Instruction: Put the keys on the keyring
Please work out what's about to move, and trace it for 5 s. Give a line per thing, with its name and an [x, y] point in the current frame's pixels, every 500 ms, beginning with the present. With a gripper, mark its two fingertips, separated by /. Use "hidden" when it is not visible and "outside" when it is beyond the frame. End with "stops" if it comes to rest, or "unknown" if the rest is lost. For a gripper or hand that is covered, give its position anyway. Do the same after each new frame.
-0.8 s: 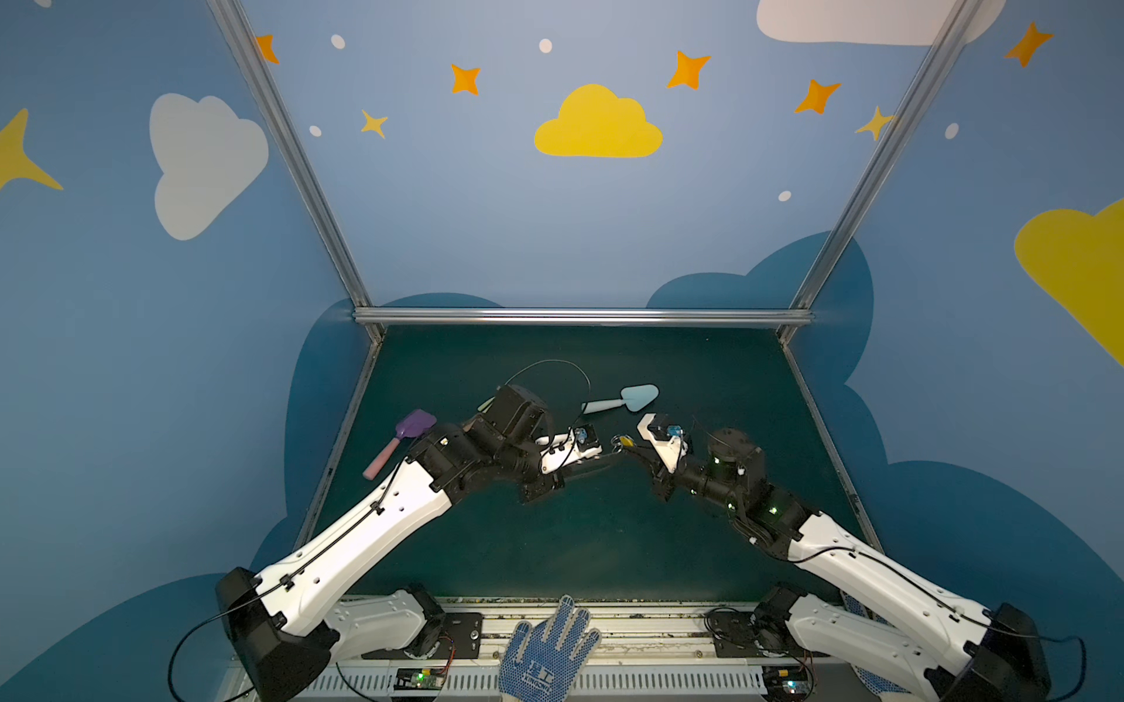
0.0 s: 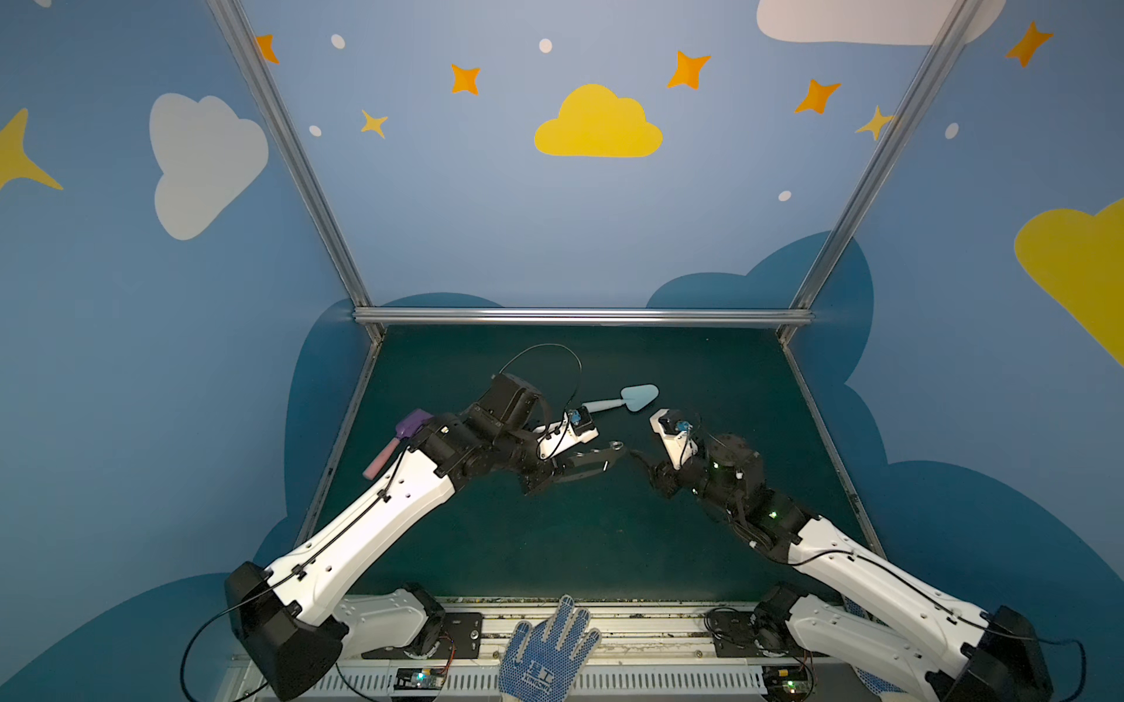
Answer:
grey metal keyring plate: [592, 460] [590, 446] [601, 432] [585, 432] [573, 446] [580, 462] [600, 481] [597, 490] stops
yellow-headed key: [616, 448] [606, 433] hidden hidden hidden [577, 439] [598, 450] stops
left gripper: [571, 467]/[571, 474] [574, 449]/[573, 456] [588, 426]/[585, 435] [574, 428]/[571, 437] [564, 445]/[562, 452] [570, 462]/[568, 469] [588, 476]/[585, 484] [573, 471]/[570, 481] [529, 428]/[529, 448] [492, 413]/[492, 436] [476, 418]/[476, 441]
right gripper: [630, 449]/[645, 470] [646, 451]/[660, 472] [652, 451]/[664, 472] [646, 453]/[660, 474] [651, 452]/[664, 473] [655, 451]/[667, 472] [654, 453]/[668, 474] [658, 453]/[671, 475] [674, 447]/[678, 472] [704, 442]/[701, 465] [720, 442]/[717, 463]

